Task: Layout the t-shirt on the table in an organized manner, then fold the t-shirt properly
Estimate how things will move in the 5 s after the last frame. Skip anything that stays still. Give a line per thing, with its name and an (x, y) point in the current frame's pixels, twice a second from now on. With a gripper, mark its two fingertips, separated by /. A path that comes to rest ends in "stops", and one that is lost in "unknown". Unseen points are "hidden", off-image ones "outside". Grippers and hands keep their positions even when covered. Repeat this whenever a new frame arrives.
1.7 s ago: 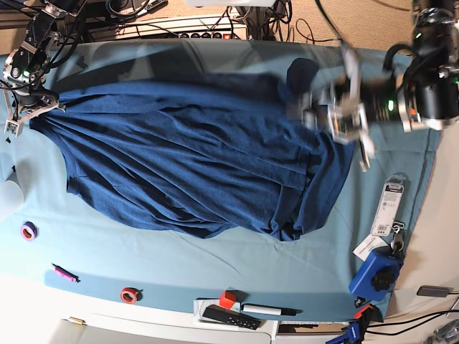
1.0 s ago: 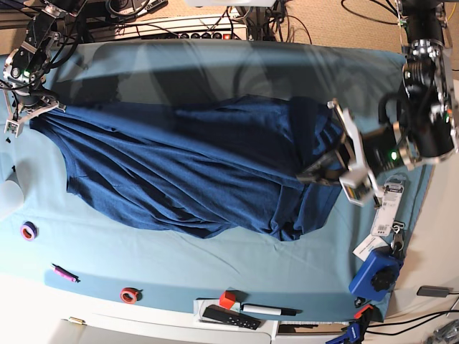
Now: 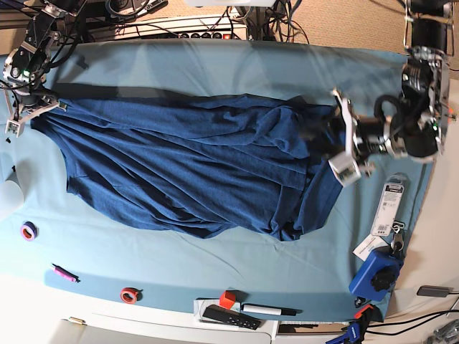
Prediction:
dark blue t-shirt: (205, 163) (205, 163) (205, 163) (205, 163) (205, 163) (205, 163) (205, 163) (205, 163) (207, 160) (209, 152) (211, 143)
robot's left gripper: (310, 155)/(302, 139) (285, 132)/(278, 108) (305, 136)/(304, 111) (312, 131)/(313, 110) (298, 129)/(298, 109) (304, 132)/(304, 113) (298, 122)/(298, 115) (305, 128)/(304, 127) (321, 117)/(321, 115) (336, 94)/(336, 92) (350, 81)/(350, 79)
robot's right gripper: (41, 109)/(40, 109) (48, 111)/(43, 109) (48, 112)/(43, 111) (47, 112)/(43, 110) (48, 112)/(43, 110) (48, 112)/(43, 110) (48, 112)/(43, 110) (44, 116)/(43, 116) (51, 106)/(50, 105) (56, 86)/(56, 86) (58, 79)/(57, 79)

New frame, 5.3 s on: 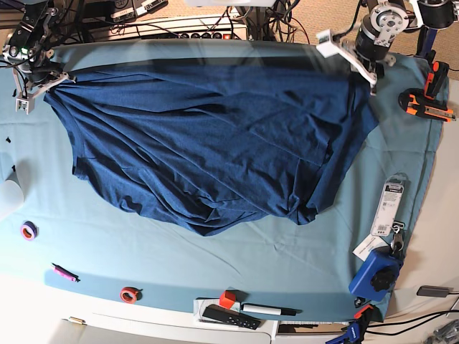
dark blue t-shirt: (212, 138) (211, 137) (199, 133) (196, 132) (196, 132) (196, 132) (196, 132) (196, 132) (196, 132) (193, 133) (191, 134)
robot's left gripper: (351, 86)/(351, 84) (355, 99)/(354, 89) (359, 111)/(358, 101) (366, 125)/(364, 115) (352, 121)/(348, 111) (347, 118)/(344, 108) (341, 124)/(337, 114) (333, 124)/(329, 114) (333, 124)/(329, 114) (333, 124)/(329, 114) (327, 202)/(319, 191)
robot's right gripper: (58, 78)/(57, 78) (59, 78)/(48, 75) (30, 75)/(19, 73) (38, 82)/(24, 79) (37, 93)/(23, 89) (46, 108)/(33, 104) (25, 184)/(13, 177) (93, 203)/(79, 199) (95, 191)/(93, 190) (69, 204)/(69, 204) (68, 202)/(67, 202)

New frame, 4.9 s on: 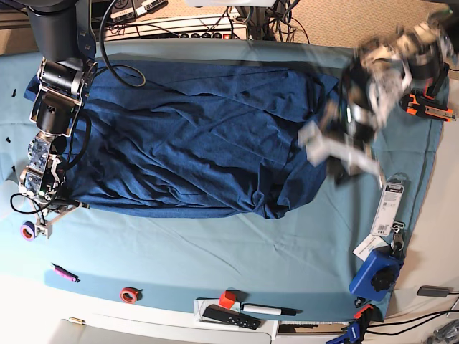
robot's left gripper: (336, 187)/(329, 176) (304, 212)/(288, 201) (293, 215)/(277, 206) (269, 212)/(253, 202) (272, 203)/(257, 193) (272, 198)/(271, 198) (309, 203)/(308, 203) (312, 201)/(312, 201) stops
robot's right gripper: (68, 203)/(67, 202) (72, 200)/(72, 199) (77, 199)/(77, 199) (77, 199)/(76, 199) (77, 199)/(76, 199) (75, 198)/(75, 198) (70, 197)/(70, 197) (57, 196)/(57, 195) (69, 215)/(57, 212) (127, 255)/(114, 255) (179, 221)/(166, 226)

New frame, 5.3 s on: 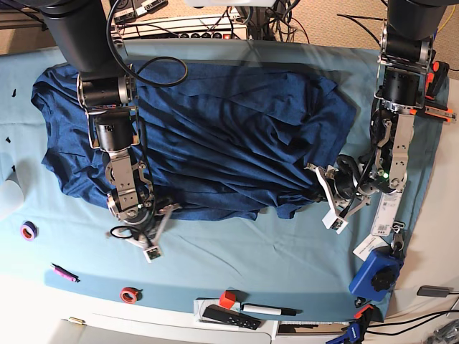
dark blue t-shirt: (192, 135) (192, 135) (192, 135) (192, 135) (190, 138) (185, 142) (183, 146) stops
robot's left gripper: (312, 202)/(312, 201) (312, 200)/(312, 200) (311, 194)/(310, 193) (310, 194)/(310, 194) (311, 194)/(310, 194) (311, 194)/(310, 194) (311, 194)/(310, 194) (311, 194)/(310, 194) (316, 214)/(316, 214) (322, 230)/(305, 222) (290, 183)/(283, 173)
robot's right gripper: (158, 228)/(158, 228) (142, 235)/(140, 235) (177, 222)/(162, 227) (176, 203)/(165, 207) (136, 217)/(135, 217) (89, 244)/(88, 244) (72, 296)/(71, 296) (68, 282)/(52, 283) (58, 219)/(43, 218) (77, 189)/(64, 185) (95, 189)/(89, 185)

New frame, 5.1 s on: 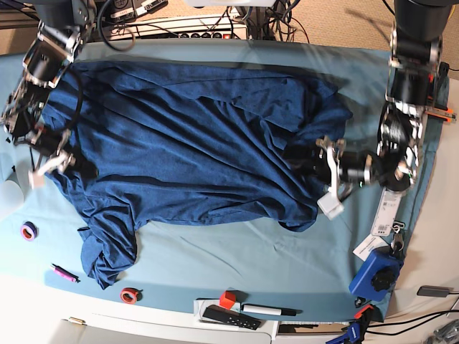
robot's left gripper: (294, 174)/(286, 164) (299, 159)/(289, 150) (280, 148)/(279, 147) (302, 148)/(301, 147) (311, 146)/(311, 146) (328, 162)/(327, 162) (332, 140)/(331, 140) (347, 145)/(346, 144) (349, 147)/(341, 141) (354, 202)/(345, 196) (323, 245)/(311, 235)
robot's right gripper: (99, 176)/(93, 172) (102, 159)/(96, 155) (102, 159)/(95, 155) (98, 160)/(91, 156) (98, 160)/(91, 156) (98, 160)/(91, 156) (98, 161)/(91, 157) (97, 161)/(90, 157) (97, 161)/(90, 157) (95, 165)/(88, 160) (95, 165)/(88, 160)

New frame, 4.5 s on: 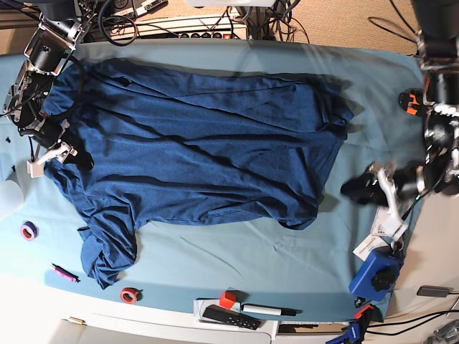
robot's left gripper: (354, 202)/(345, 196) (323, 245)/(311, 235) (300, 239)/(291, 227) (282, 242)/(282, 242) (332, 258)/(331, 257) (342, 263)/(328, 251) (360, 288)/(345, 283) (414, 284)/(401, 283) (403, 266)/(391, 264) (403, 267)/(390, 266) (397, 264)/(385, 262)
robot's right gripper: (95, 165)/(88, 160) (95, 165)/(88, 160) (95, 164)/(87, 159) (95, 164)/(87, 160) (94, 164)/(87, 160) (94, 164)/(87, 160) (78, 188)/(71, 183) (63, 235)/(46, 229) (72, 215)/(55, 208) (82, 198)/(65, 192) (97, 207)/(81, 201)

